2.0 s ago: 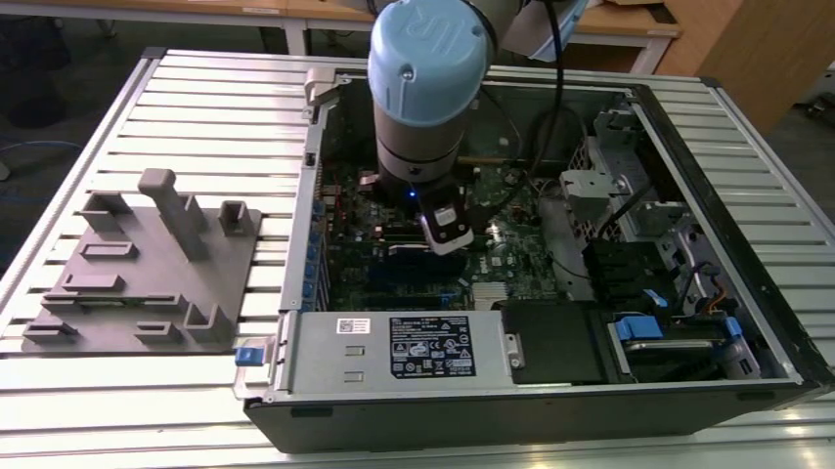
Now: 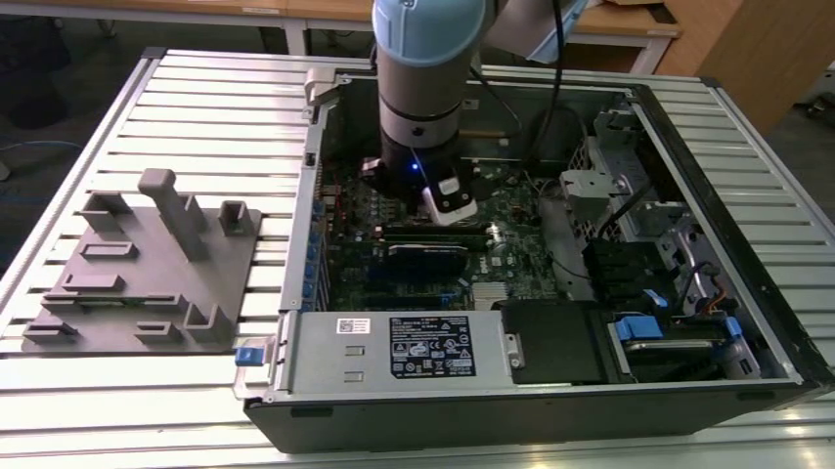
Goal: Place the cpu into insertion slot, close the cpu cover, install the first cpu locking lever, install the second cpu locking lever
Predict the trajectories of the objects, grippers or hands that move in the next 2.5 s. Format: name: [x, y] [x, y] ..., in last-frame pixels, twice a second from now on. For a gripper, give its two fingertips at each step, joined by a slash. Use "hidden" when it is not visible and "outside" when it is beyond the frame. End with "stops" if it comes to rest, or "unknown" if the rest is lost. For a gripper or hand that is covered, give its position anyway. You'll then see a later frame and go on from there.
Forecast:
gripper: [414, 215]/[413, 215] [415, 207]/[415, 207] [421, 204]/[421, 204] [429, 205]/[428, 205] [435, 206]/[435, 206] [440, 205]/[439, 205]

